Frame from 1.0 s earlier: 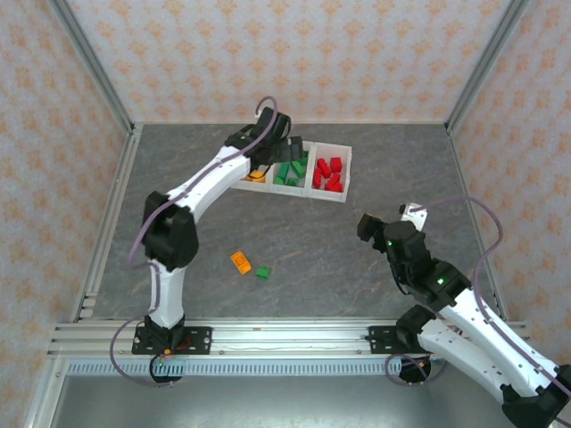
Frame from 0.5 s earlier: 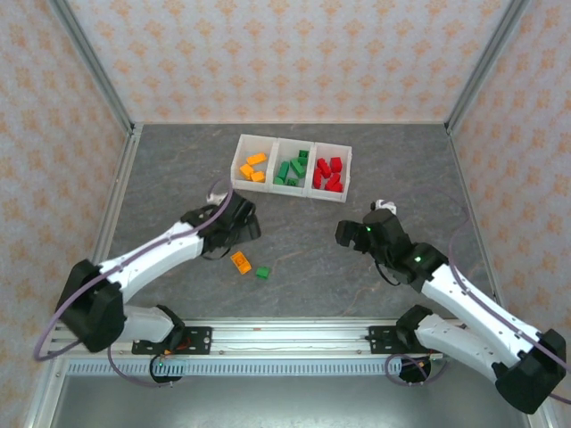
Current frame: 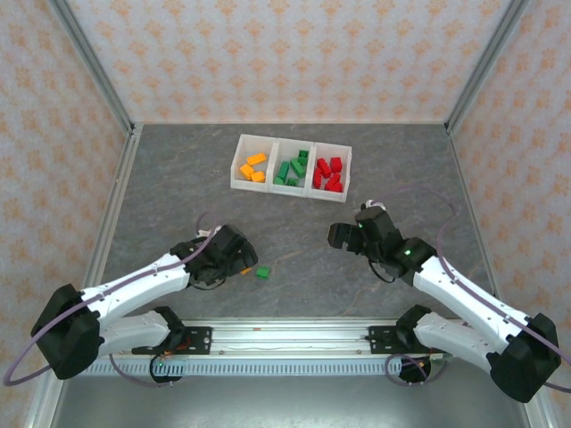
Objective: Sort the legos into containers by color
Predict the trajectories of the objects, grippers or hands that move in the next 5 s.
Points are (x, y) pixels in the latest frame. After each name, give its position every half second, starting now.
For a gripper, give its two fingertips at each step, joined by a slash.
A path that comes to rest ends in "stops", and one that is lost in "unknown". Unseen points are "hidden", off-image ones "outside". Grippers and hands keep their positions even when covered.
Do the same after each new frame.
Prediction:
orange lego brick: (241, 262) hidden hidden hidden hidden hidden (258, 162) stops
robot's left gripper: (220, 270)/(249, 256) (232, 271)/(256, 260) (234, 270)/(249, 264) (242, 247)/(251, 244) (242, 167)/(251, 164) (250, 153)/(261, 150) (236, 153)/(264, 147) (239, 205)/(270, 203) (244, 251)/(274, 256) (248, 268)/(278, 277) (252, 274)/(268, 280)
robot's right gripper: (335, 231)/(366, 237) (338, 231)/(368, 237) (340, 228)/(371, 235) (342, 227)/(373, 234) (348, 213)/(380, 222) (357, 213)/(390, 223) (358, 215)/(391, 225) (351, 216)/(383, 224) (348, 215)/(379, 226) stops

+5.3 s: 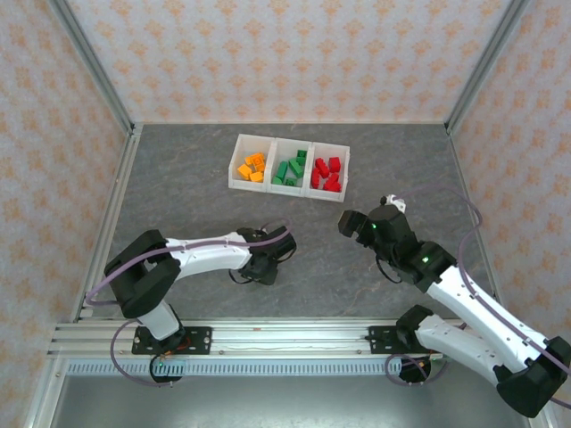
robot's left gripper: (255, 273)/(265, 276) (255, 228)/(265, 228) (278, 166)/(286, 166) (273, 157)/(293, 157) (255, 149)/(284, 148) (193, 169)/(226, 162) (150, 226)/(183, 214) (146, 223)/(179, 208) (151, 214)/(183, 203) (160, 212)/(191, 205) (153, 202)/(184, 192)
robot's right gripper: (347, 217)/(377, 228) (349, 216)/(378, 228) (355, 217)/(385, 229) (362, 219)/(394, 230) (359, 218)/(391, 229) (359, 209)/(393, 215) (376, 200)/(409, 208) (363, 204)/(396, 204) (370, 204)/(403, 204) (384, 201)/(416, 206) (385, 193)/(416, 199)

